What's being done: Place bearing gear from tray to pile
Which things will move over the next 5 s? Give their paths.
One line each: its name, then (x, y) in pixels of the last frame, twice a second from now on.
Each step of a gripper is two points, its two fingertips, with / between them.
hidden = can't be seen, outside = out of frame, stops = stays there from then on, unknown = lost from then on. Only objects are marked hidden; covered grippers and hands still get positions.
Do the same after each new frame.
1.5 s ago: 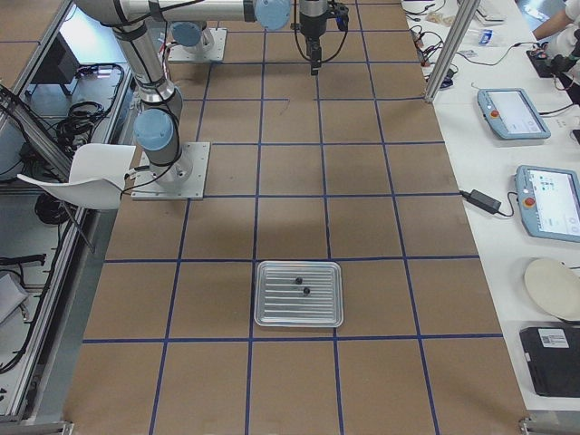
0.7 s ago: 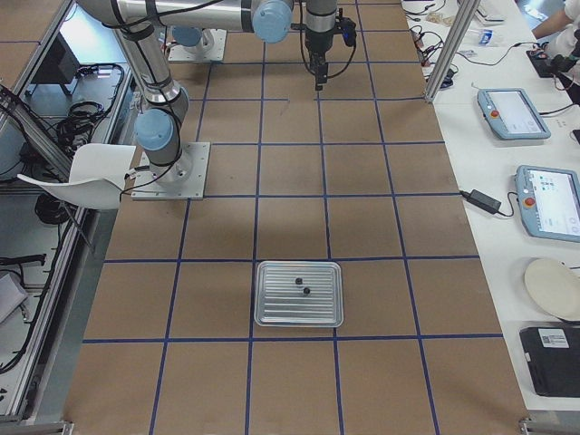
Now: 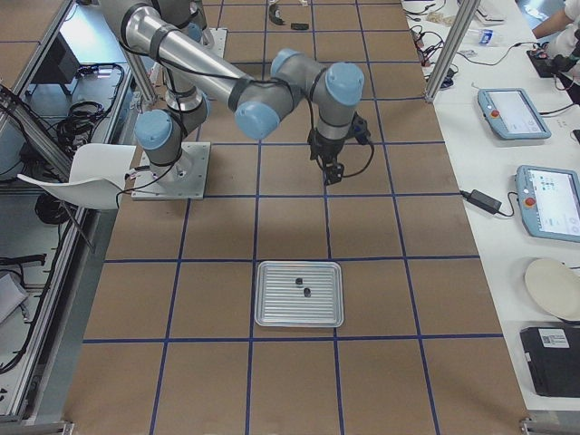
small black bearing gear: (298, 281) (298, 281) (298, 281) (298, 281) (298, 281) (298, 281) (296, 286) (309, 260) (324, 216) (330, 168) (333, 124)
robot's right gripper: (315, 162)/(328, 186) (314, 233)/(323, 259) (309, 259)/(310, 285) (308, 266)/(304, 291) (301, 270)/(298, 290) (300, 274)/(297, 288) (296, 279)/(295, 287) (298, 270)/(297, 276) (327, 200)/(328, 206) (336, 135)/(336, 140) (324, 97)/(324, 101)

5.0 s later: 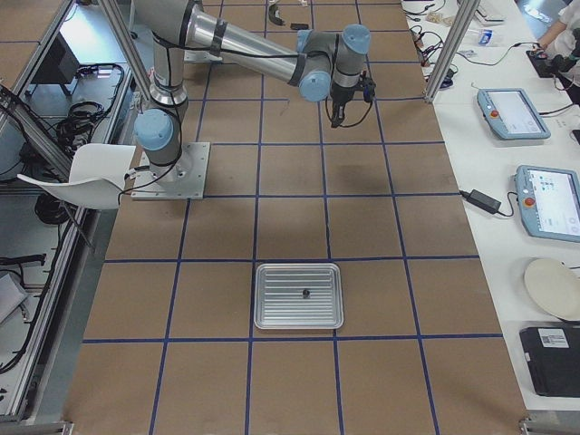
small black bearing gear: (334, 125) (324, 110) (313, 95) (311, 92) (311, 92) (311, 92) (311, 92) (311, 92) (312, 89) (317, 80) (322, 67)
robot's left gripper: outside outside outside outside/(306, 6) (314, 22)/(313, 34) (316, 56)/(313, 69) (315, 74)/(311, 87) (313, 80)/(310, 91) (312, 84)/(310, 91) (311, 87)/(310, 91) (323, 64)/(323, 67)
robot's right gripper: (325, 99)/(326, 104) (316, 78)/(316, 83) (308, 75)/(307, 84) (327, 78)/(328, 95) (339, 127)/(338, 148) (332, 195)/(325, 220) (326, 225)/(319, 251) (327, 239)/(321, 266) (320, 253)/(316, 279) (312, 271)/(311, 294) (308, 282)/(309, 301)

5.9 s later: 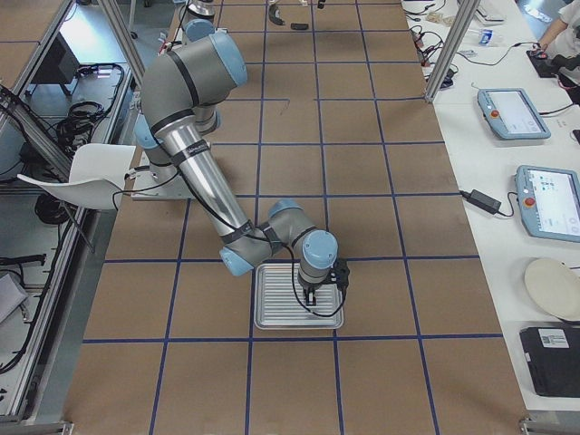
small black bearing gear: (306, 294) (306, 294) (308, 251) (311, 204) (313, 156) (308, 129) (302, 105) (298, 90) stops
robot's left gripper: (320, 2)/(320, 4) (306, 2)/(306, 5) (300, 12)/(300, 14) (298, 11)/(298, 14) (295, 10)/(295, 13) (299, 2)/(299, 12) outside/(313, 6) outside/(324, 8) (327, 17)/(328, 29) (324, 44)/(325, 56) (317, 63)/(317, 76)
robot's right gripper: (307, 287)/(308, 298) (307, 288)/(307, 295) (316, 255)/(316, 262) (325, 176)/(324, 182) (308, 121)/(307, 126) (300, 96)/(300, 100) (298, 85)/(298, 89) (307, 77)/(308, 90) (322, 78)/(323, 95) (325, 55)/(325, 73) (321, 56)/(322, 74)

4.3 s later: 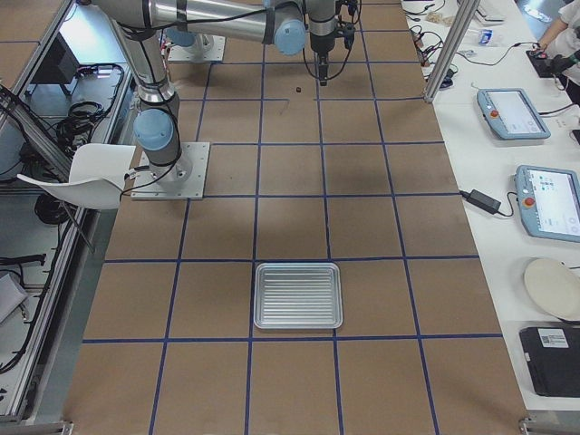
robot's left gripper: (326, 31)/(327, 43) (321, 56)/(321, 69) (313, 68)/(311, 81) (307, 75)/(306, 86) (301, 78)/(300, 89) (299, 82)/(298, 89) (299, 84)/(299, 87) (305, 72)/(305, 75) (317, 34)/(317, 37) (315, 2)/(314, 5) outside

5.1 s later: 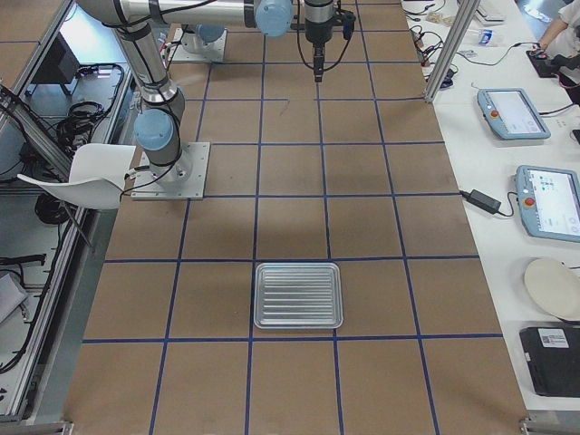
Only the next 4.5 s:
robot's left gripper: outside (298, 0)/(297, 2) (295, 4)/(295, 6) (294, 5)/(294, 7) (295, 4)/(294, 8) outside/(303, 1) outside outside outside outside

